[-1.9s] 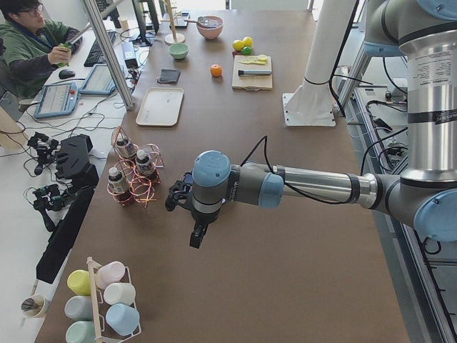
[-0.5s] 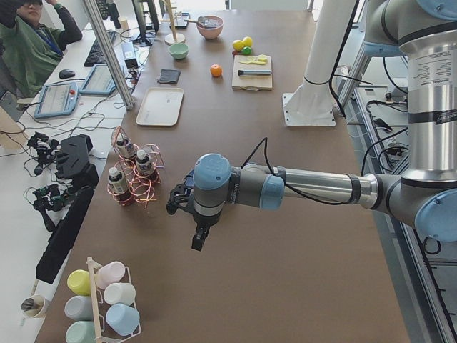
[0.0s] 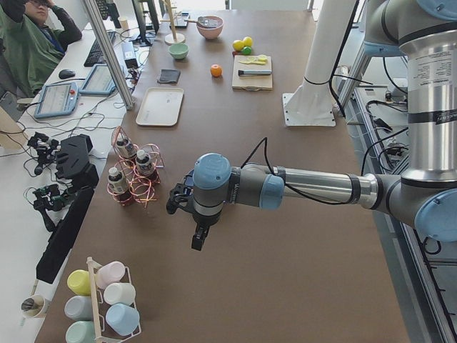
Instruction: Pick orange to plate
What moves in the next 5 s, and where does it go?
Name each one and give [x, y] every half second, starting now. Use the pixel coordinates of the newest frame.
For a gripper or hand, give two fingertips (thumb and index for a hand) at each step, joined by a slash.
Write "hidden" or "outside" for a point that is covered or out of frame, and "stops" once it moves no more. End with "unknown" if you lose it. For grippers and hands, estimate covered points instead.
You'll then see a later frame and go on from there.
blue plate: [209, 185] [209, 185] [209, 185] [209, 185] [209, 185] [209, 185] [209, 185] [209, 185] [209, 184] [211, 176] [212, 163]
hand on the left: [37, 2]/[43, 1] [38, 2]/[44, 1] [40, 4]/[46, 3] [53, 20]/[56, 24] [59, 38]/[62, 42] [59, 58]/[63, 58] [59, 67]/[64, 65] stops
robot's left gripper: [199, 246]/[209, 221] [199, 246]/[209, 221] [198, 244]/[208, 220] [190, 236]/[202, 213] [181, 230]/[195, 209] [182, 227]/[195, 207] [192, 223]/[202, 204] [199, 215]/[208, 197] [203, 212]/[209, 199] [205, 204]/[206, 202] [202, 182]/[203, 181]
robot's right gripper: [227, 6]/[227, 1] [226, 6]/[227, 1] [227, 6]/[227, 1] [227, 6]/[227, 1] [222, 7]/[223, 2] [216, 13]/[218, 8] [213, 22]/[215, 17] [211, 31]/[214, 27] [210, 35]/[214, 31] stops

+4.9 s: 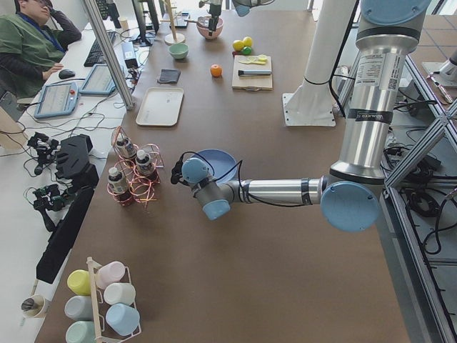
blue plate: [212, 169] [212, 139] [216, 118] [225, 109] [233, 100] stops
robot's left gripper: [203, 188]/[203, 187] [203, 158]/[204, 157] [211, 133]/[211, 132] [229, 114]/[229, 113] [235, 114]/[235, 113] [233, 119]/[233, 113] [233, 123]/[233, 108] [232, 123]/[231, 108] [231, 122]/[230, 107] [221, 124]/[222, 109] [204, 135]/[209, 120]
robot's right gripper: [211, 37]/[214, 32] [210, 43]/[213, 38] [210, 54]/[214, 50] [212, 62]/[216, 57] [216, 69]/[220, 63] [216, 70]/[221, 64] [214, 70]/[217, 63] [213, 75]/[216, 67] [212, 76]/[214, 69] [212, 71]/[214, 66] [217, 77]/[220, 71]

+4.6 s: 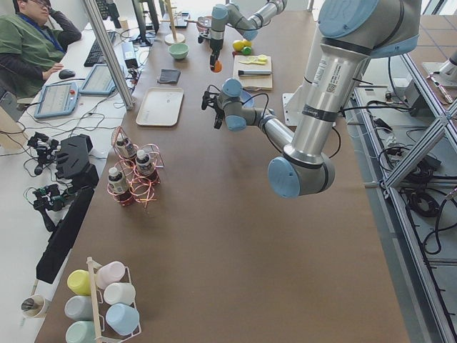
orange: [216, 66] [223, 75] [231, 84] [235, 90] [235, 95] [236, 100] stops
robot's left gripper: [216, 127]/[219, 112] [200, 140]/[206, 125] [191, 155]/[198, 138] [189, 168]/[197, 150] [188, 176]/[196, 158] [187, 180]/[195, 162] [186, 182]/[195, 164] [191, 198]/[200, 178] [198, 214]/[208, 193] [203, 237]/[213, 215] [214, 266]/[223, 241]
robot's right gripper: [213, 71]/[215, 65] [220, 81]/[222, 75] [227, 89]/[229, 83] [232, 97]/[234, 90] [232, 102]/[233, 95] [233, 105]/[235, 97] [229, 101]/[233, 92] [221, 70]/[225, 63] [220, 43]/[221, 37] [222, 20]/[222, 14] [229, 6]/[227, 0]

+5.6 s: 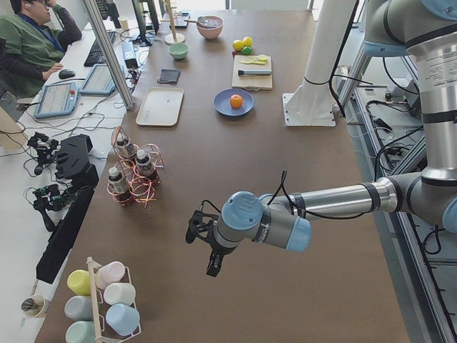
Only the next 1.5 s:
robot's left gripper: [211, 269]/[218, 242] [193, 253]/[202, 227] [193, 246]/[203, 220] [197, 241]/[206, 215]

